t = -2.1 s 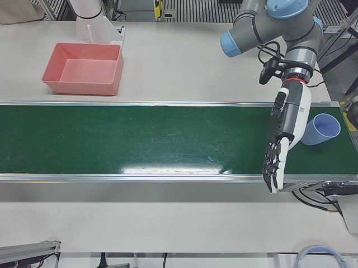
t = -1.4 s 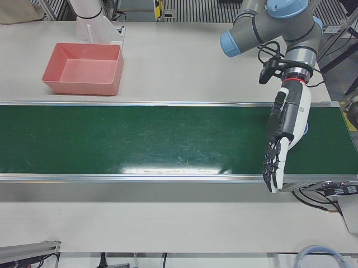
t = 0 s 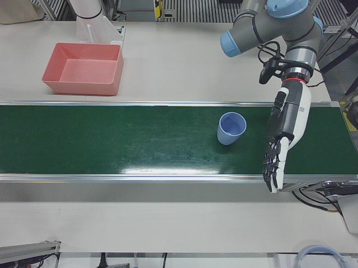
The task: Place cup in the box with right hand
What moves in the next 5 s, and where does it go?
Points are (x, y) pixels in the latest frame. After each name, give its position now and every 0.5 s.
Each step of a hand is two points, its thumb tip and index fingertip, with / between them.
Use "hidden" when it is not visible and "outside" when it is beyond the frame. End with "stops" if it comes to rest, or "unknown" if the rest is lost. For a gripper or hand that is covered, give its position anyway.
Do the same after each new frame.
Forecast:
blue plastic cup: (231, 128) (208, 128) (186, 128) (163, 128) (141, 128) (118, 127) (96, 127) (73, 127) (51, 127) (31, 127) (11, 127)

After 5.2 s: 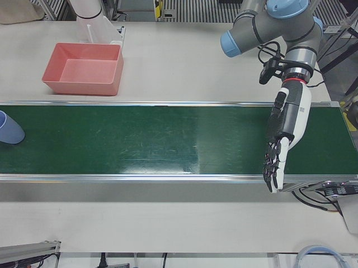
blue plastic cup: (4, 127) hidden hidden hidden hidden hidden hidden hidden (25, 53) (52, 60) (79, 68)
left robot hand: outside outside outside outside outside outside outside outside (33, 39)/(40, 60) (42, 29)/(57, 62) (51, 18)/(74, 65)

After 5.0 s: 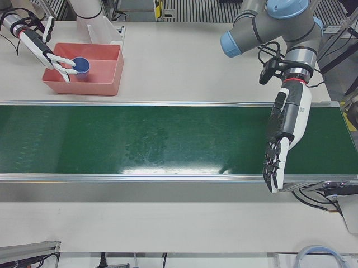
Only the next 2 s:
blue plastic cup: (81, 68) (96, 75) (103, 79) stops
left robot hand: (52, 17)/(76, 65) (35, 15)/(57, 69) outside outside outside

